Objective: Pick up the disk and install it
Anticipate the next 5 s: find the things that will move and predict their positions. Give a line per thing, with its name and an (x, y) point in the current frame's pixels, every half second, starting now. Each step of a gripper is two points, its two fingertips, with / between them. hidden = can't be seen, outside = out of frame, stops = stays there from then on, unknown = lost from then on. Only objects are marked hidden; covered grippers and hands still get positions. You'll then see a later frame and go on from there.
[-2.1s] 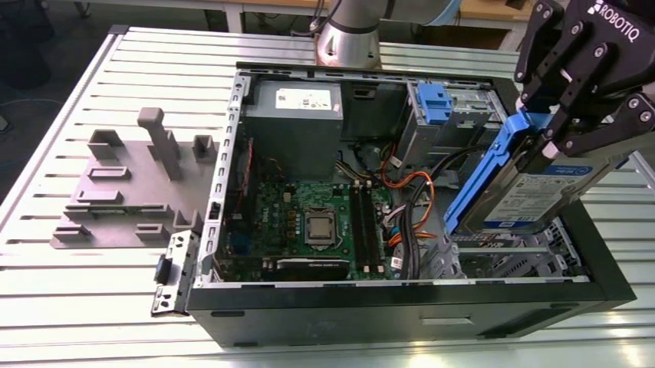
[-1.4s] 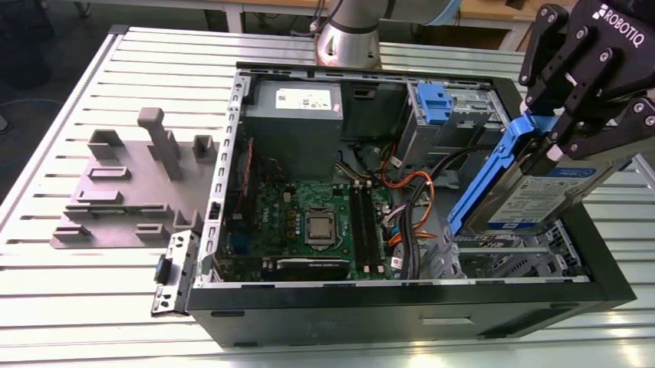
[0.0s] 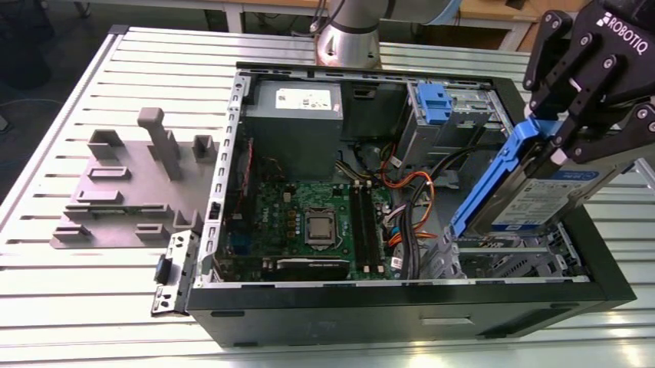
hard disk in blue caddy: (541, 184) (543, 185) (543, 186) (542, 187) (541, 188) (540, 189) (539, 190) (538, 191) (538, 192) stops
gripper: (522, 147)/(536, 170) (524, 148)/(537, 172) (524, 150)/(538, 173) (523, 152)/(536, 175) (521, 154)/(534, 177) (520, 155)/(533, 178) (519, 156)/(532, 179) (519, 156)/(531, 180) (518, 158)/(530, 181) stops

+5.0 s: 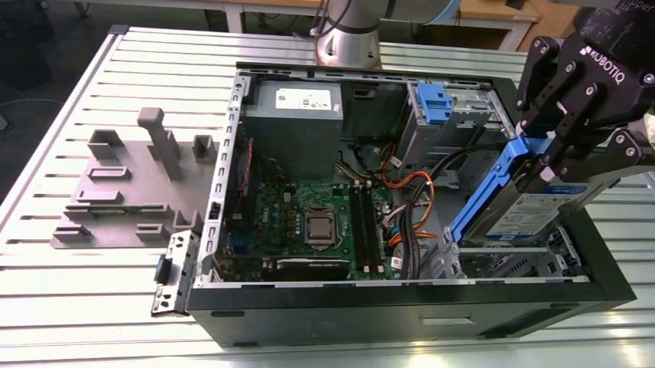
hard disk in blue caddy: (534, 195) (533, 196) (533, 197) (531, 198) (529, 200) (527, 202) (525, 203) (523, 205) (521, 206) stops
gripper: (515, 161)/(527, 184) (514, 163)/(526, 186) (513, 163)/(525, 186) (512, 165)/(524, 188) (510, 167)/(522, 190) (509, 169)/(520, 192) (507, 171)/(519, 193) (506, 172)/(517, 195) (505, 174)/(516, 196) stops

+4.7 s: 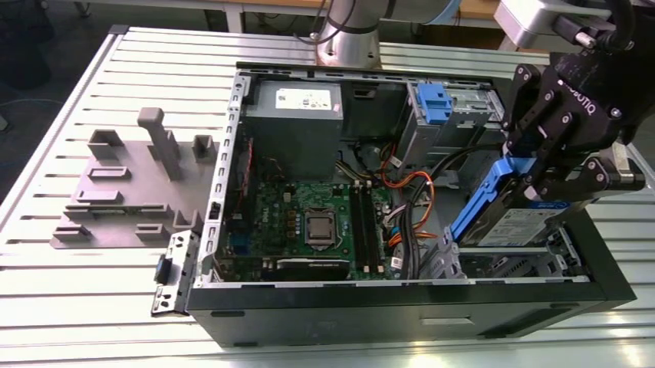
hard disk in blue caddy: (519, 209) (519, 209) (518, 210) (517, 212) (515, 213) (514, 214) (512, 215) (511, 216) stops
gripper: (502, 177)/(513, 200) (502, 178)/(513, 200) (501, 178)/(512, 201) (500, 180)/(511, 202) (499, 181)/(509, 204) (497, 183)/(508, 205) (496, 185)/(507, 207) (496, 186)/(506, 208) (494, 187)/(504, 209) stops

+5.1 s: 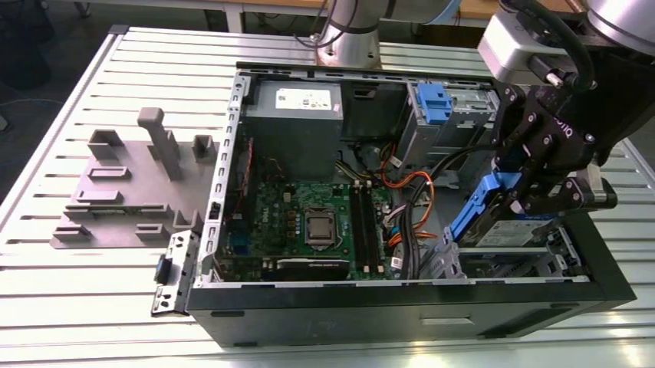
hard disk in blue caddy: (508, 220) (506, 221) (505, 222) (504, 223) (503, 224) (502, 225) (501, 225) (500, 227) (493, 236) (485, 247) (478, 257)
gripper: (492, 190)/(502, 212) (491, 192)/(500, 213) (490, 193)/(499, 215) (488, 194)/(498, 216) (488, 196)/(497, 217) (487, 196)/(497, 217) (487, 196)/(496, 218) (487, 196)/(496, 218) (487, 196)/(496, 218) (485, 194)/(497, 222) (482, 199)/(493, 226)

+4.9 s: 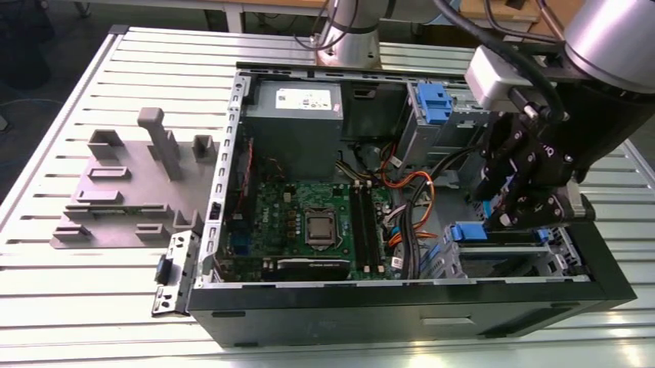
gripper: (482, 198)/(494, 225) (482, 203)/(490, 224) (485, 213)/(486, 215) (486, 213)/(486, 214) (485, 214)/(486, 214) (485, 214)/(486, 214) (489, 214)/(490, 214) (501, 214)/(501, 214) (513, 214)/(513, 215) (520, 214)/(520, 215) (520, 213)/(520, 213)

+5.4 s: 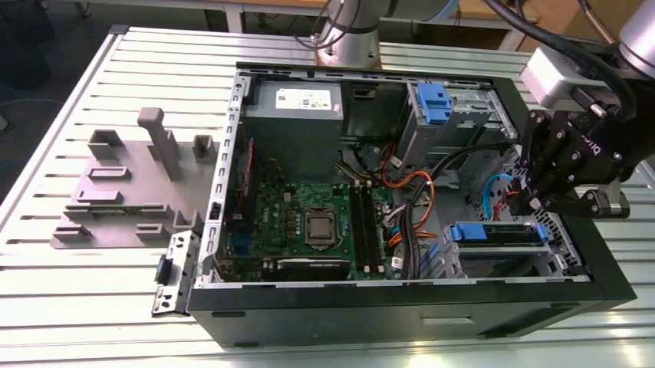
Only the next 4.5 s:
gripper: (520, 210)/(521, 210) (522, 206)/(522, 207) (526, 205)/(526, 206) (530, 204)/(530, 205) (531, 201)/(533, 206) (531, 197)/(537, 207) (534, 197)/(540, 207) (535, 197)/(542, 207) stops

